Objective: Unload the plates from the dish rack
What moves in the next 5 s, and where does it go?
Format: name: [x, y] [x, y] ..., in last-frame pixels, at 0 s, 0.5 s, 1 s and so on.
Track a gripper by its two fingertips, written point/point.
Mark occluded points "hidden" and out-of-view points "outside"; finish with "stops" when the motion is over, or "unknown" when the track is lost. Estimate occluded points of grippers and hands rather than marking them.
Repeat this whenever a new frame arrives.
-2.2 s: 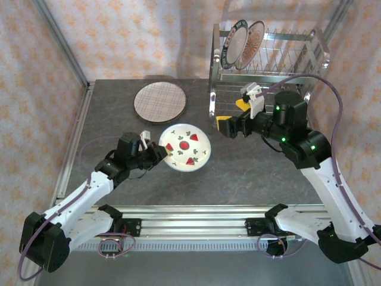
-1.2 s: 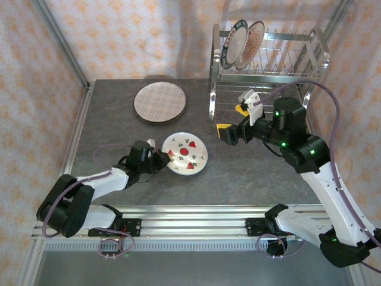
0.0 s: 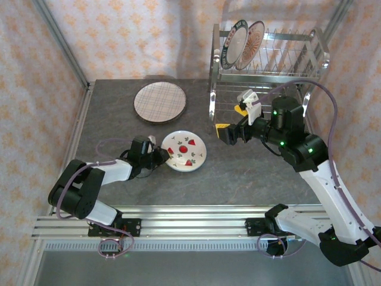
plate with orange sunburst: [249, 45] [249, 45] [249, 45] [249, 45] [249, 45] [250, 43] [251, 41] [274, 37] [297, 33] [298, 53] [297, 58]
robot's left gripper: [167, 156]/[169, 155] [164, 160]/[170, 156] [148, 161]/[161, 154] [157, 112]/[170, 106] [172, 87]/[184, 85] [171, 86]/[183, 85] [172, 87]/[184, 86] [190, 91]/[202, 89] [236, 89]/[248, 84] [276, 94]/[285, 84] [283, 85]/[284, 83]
robot's right gripper: [217, 125]/[235, 109] [218, 124]/[236, 109] [242, 98]/[269, 93] [267, 37]/[292, 47] [255, 41]/[270, 47] [259, 44]/[260, 44] [260, 41]/[261, 41] [267, 34]/[268, 34] [311, 32]/[312, 33] [316, 59]/[318, 60] [315, 71]/[316, 71]

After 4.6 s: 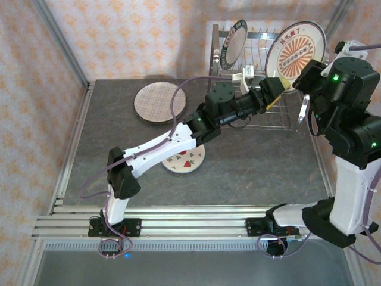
plate with orange sunburst: [296, 57] [297, 59] [291, 64] [269, 75] [234, 93] [197, 122] [186, 144] [183, 151] stops
robot's left gripper: [279, 92]/[286, 82] [283, 81]/[283, 81] [274, 84]/[274, 84] [251, 88]/[252, 88] [215, 104]/[215, 104] [182, 133]/[182, 132] [173, 155]/[174, 154] [172, 159]/[172, 158] stops
robot's right gripper: [313, 63]/[314, 64] [317, 71]/[318, 71] [301, 72]/[319, 82] [294, 74]/[319, 85] [263, 85]/[287, 88] [237, 107]/[258, 100] [231, 121]/[250, 107] [229, 124]/[247, 110] stops

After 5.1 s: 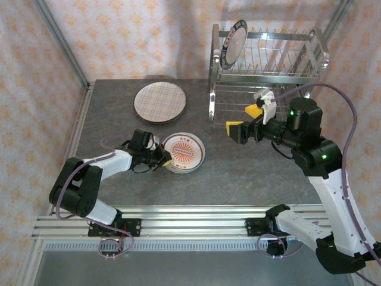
white plate with green lettered rim: [234, 44] [234, 44] [234, 44] [234, 44] [234, 44] [234, 44] [234, 44] [234, 44] [236, 41] [249, 32] [275, 29]
robot's left gripper: [172, 160]/[172, 160] [171, 162]/[173, 159] [168, 162]/[172, 159] [163, 163]/[168, 160] [157, 139]/[165, 135] [156, 100]/[163, 96] [136, 89]/[143, 86] [137, 89]/[143, 86] [138, 90]/[144, 87] [148, 87]/[153, 83] [205, 91]/[212, 85]
robot's right gripper: [228, 123]/[245, 110] [227, 123]/[245, 110] [227, 123]/[244, 110] [227, 122]/[244, 110] [248, 67]/[269, 73] [239, 45]/[255, 52] [240, 43]/[250, 47] [245, 44]/[246, 44] [250, 42]/[250, 42] [257, 35]/[257, 35] [292, 33]/[292, 33]

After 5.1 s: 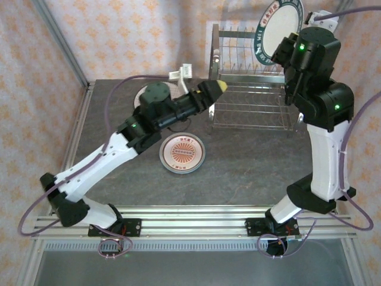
white plate with green lettered rim: [279, 30] [282, 51] [278, 58] [277, 59] [276, 60] [264, 62] [233, 79] [200, 121] [185, 149] [182, 154] [182, 153]
robot's left gripper: [217, 91]/[224, 84] [253, 88]/[260, 79] [259, 84]/[263, 79] [259, 80]/[259, 79] [254, 81]/[255, 80] [250, 83]/[250, 83] [215, 89]/[215, 89] [178, 132]/[178, 131] [170, 161]/[170, 161] [167, 163]/[167, 163] [168, 163]/[168, 163]
robot's right gripper: [296, 37]/[296, 37] [303, 58]/[303, 58] [299, 67]/[299, 67] [300, 72]/[300, 72] [291, 77]/[297, 81] [284, 75]/[302, 85] [262, 83]/[287, 86] [240, 101]/[263, 98] [229, 132]/[247, 120] [226, 137]/[243, 123] [225, 138]/[241, 124]

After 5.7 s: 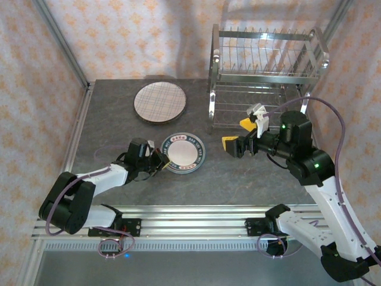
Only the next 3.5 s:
robot's left gripper: [170, 161]/[170, 161] [169, 163]/[171, 161] [167, 164]/[172, 160] [164, 166]/[171, 160] [151, 160]/[168, 150] [98, 149]/[119, 135] [104, 147]/[125, 142] [106, 138]/[126, 133]
robot's right gripper: [224, 138]/[240, 124] [223, 138]/[240, 123] [223, 137]/[240, 123] [224, 136]/[242, 123] [248, 118]/[273, 118] [270, 145]/[293, 154] [261, 143]/[281, 149] [259, 130]/[278, 135]

